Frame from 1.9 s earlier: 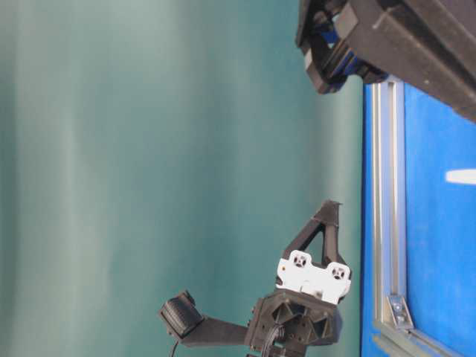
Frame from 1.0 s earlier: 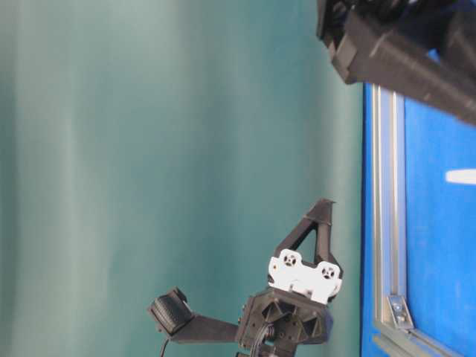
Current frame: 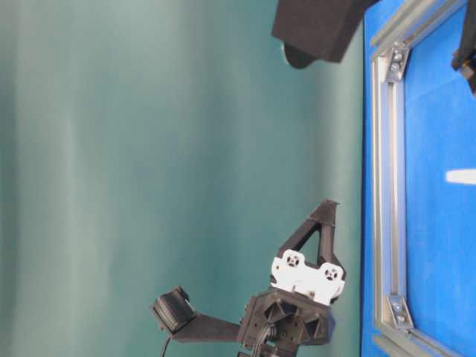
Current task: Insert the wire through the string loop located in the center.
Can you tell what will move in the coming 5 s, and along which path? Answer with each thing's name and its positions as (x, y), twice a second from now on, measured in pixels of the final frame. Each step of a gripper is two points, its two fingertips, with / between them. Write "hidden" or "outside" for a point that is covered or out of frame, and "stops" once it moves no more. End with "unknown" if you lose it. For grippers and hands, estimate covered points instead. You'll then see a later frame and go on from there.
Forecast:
black USB wire: hidden hidden hidden hidden hidden hidden hidden hidden hidden (454, 77) (454, 89)
right gripper: outside outside outside (475, 134)/(475, 138) (475, 134)/(475, 138) (475, 134)/(475, 138) (475, 121)/(475, 124) (475, 52)/(475, 56) outside (451, 13)/(444, 16) (454, 28)/(446, 32)

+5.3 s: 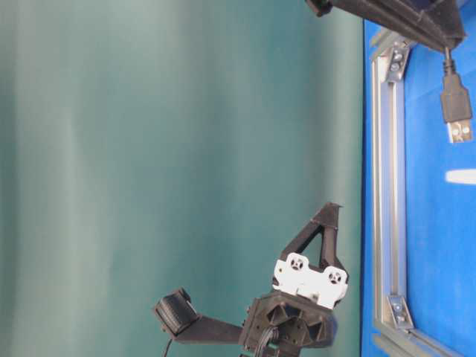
black USB wire: (454, 100) (454, 100) (454, 100) (452, 101) (453, 107) (458, 138) (464, 185) (468, 212) stops
left gripper: (339, 205)/(335, 204) (339, 205)/(335, 204) (339, 205)/(335, 204) (339, 205)/(335, 204) (339, 205)/(335, 204) (339, 206)/(335, 204) (340, 206)/(335, 204) (355, 206)/(349, 203) (396, 208)/(387, 204) (431, 213)/(413, 208) (447, 215)/(411, 211)
right gripper: (457, 43)/(448, 48) (457, 44)/(448, 49) (457, 44)/(448, 49) (456, 45)/(447, 50) (457, 49)/(448, 55) (462, 83)/(453, 89) (469, 134)/(460, 139) (473, 164)/(463, 169) stops

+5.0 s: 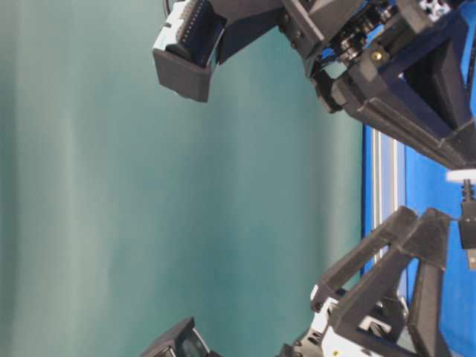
black USB wire: (468, 212) (468, 212) (468, 212) (468, 212) (468, 212) (468, 212) (465, 210) (463, 209) (460, 202) (442, 212) hidden
left gripper: (446, 215)/(411, 210) (471, 228)/(449, 221) (475, 228)/(466, 216) (475, 224)/(466, 210) (475, 223)/(466, 210) (475, 223)/(466, 210) (475, 222)/(469, 216) (475, 222)/(469, 216) (475, 221)/(469, 216) (466, 286)/(452, 282) outside
right gripper: (473, 164)/(463, 169) (473, 164)/(463, 169) (473, 164)/(463, 169) (473, 164)/(463, 169) (473, 164)/(463, 169) (473, 164)/(463, 169) (471, 165)/(460, 170) (469, 166)/(458, 170) (475, 152)/(445, 175) (475, 145)/(446, 170) (475, 148)/(440, 169)

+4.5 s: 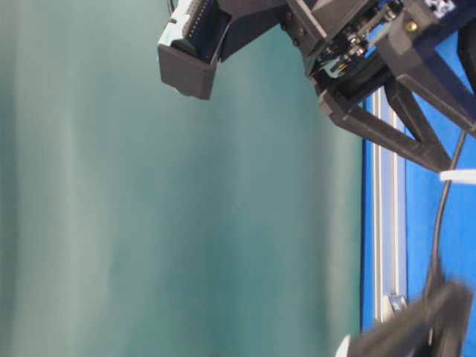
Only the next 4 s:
right gripper: (475, 145)/(446, 170) (475, 148)/(440, 169) (475, 151)/(434, 168) (456, 146)/(413, 163) (407, 131)/(368, 152) (357, 115)/(324, 141) (350, 111)/(318, 137) stops

